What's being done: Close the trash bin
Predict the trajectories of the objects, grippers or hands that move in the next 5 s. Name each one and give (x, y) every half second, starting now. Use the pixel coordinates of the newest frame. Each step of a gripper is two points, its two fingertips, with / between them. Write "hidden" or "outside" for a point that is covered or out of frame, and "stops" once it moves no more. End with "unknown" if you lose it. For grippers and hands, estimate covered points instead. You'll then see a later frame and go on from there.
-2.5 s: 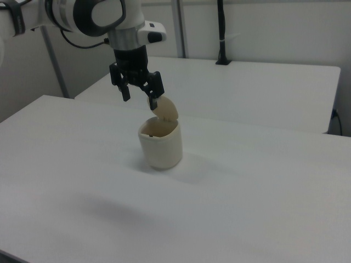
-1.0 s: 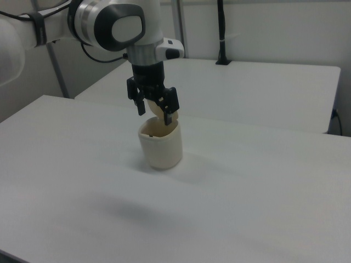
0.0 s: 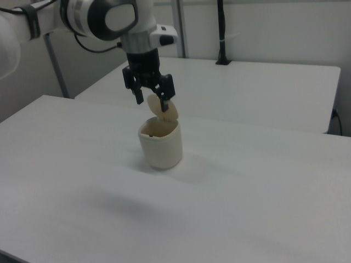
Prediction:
beige trash bin lid: (163, 108) (163, 108) (162, 109) (161, 111) (160, 114) (160, 118) (160, 123) (160, 127) stops
gripper: (166, 111)/(143, 104) (159, 73)/(156, 73) (162, 72)/(161, 72) (161, 87)/(161, 87) (156, 107)/(156, 107) (151, 125)/(151, 125) (152, 128)/(152, 128) (142, 115)/(139, 115) (140, 111)/(119, 107) (135, 106)/(111, 102) (132, 108)/(109, 102)

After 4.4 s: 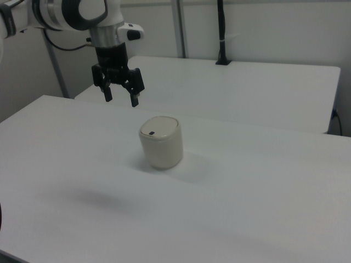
gripper: (136, 105)/(112, 101) (132, 108)/(109, 103) (131, 109)/(110, 102) (133, 108)/(112, 101) (130, 107)/(109, 101) (125, 106)/(104, 101) (123, 110)/(102, 105) stops

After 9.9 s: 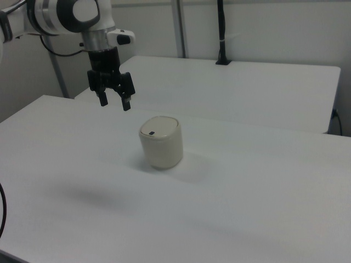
gripper: (127, 110)/(107, 106) (129, 110)/(108, 106) (129, 110)/(108, 106) (131, 114)/(110, 110) (139, 119)/(119, 115) (141, 118)/(121, 114) (140, 111)/(119, 107) (132, 115)/(111, 111) stops

